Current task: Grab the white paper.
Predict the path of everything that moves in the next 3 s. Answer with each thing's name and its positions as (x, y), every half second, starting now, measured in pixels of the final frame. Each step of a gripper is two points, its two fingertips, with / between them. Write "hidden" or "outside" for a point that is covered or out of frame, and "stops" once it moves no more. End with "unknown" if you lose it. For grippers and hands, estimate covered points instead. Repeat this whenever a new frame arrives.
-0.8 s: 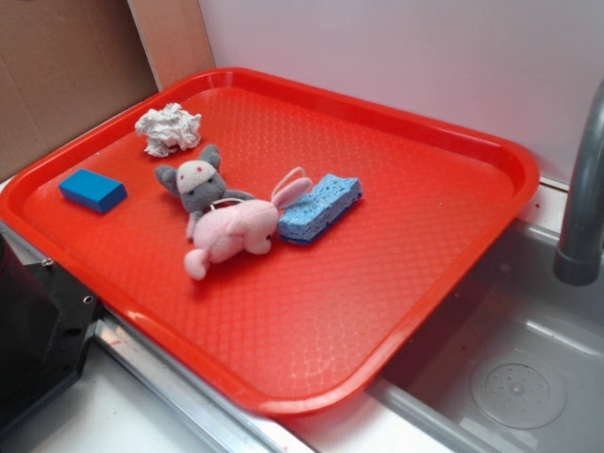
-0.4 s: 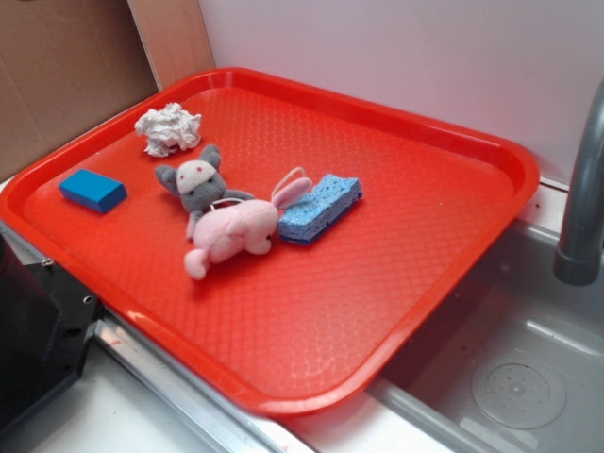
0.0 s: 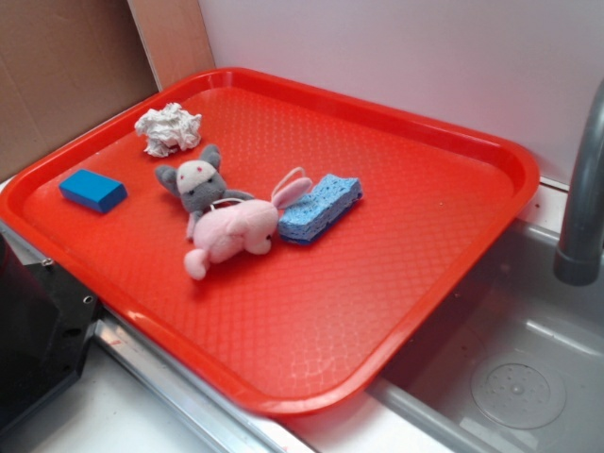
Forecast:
robot's right gripper: outside (67, 36)/(147, 11) (131, 88)/(196, 63) (147, 122)/(206, 100) (151, 136)/(203, 121) (169, 133)/(192, 128) (166, 88)/(184, 83)

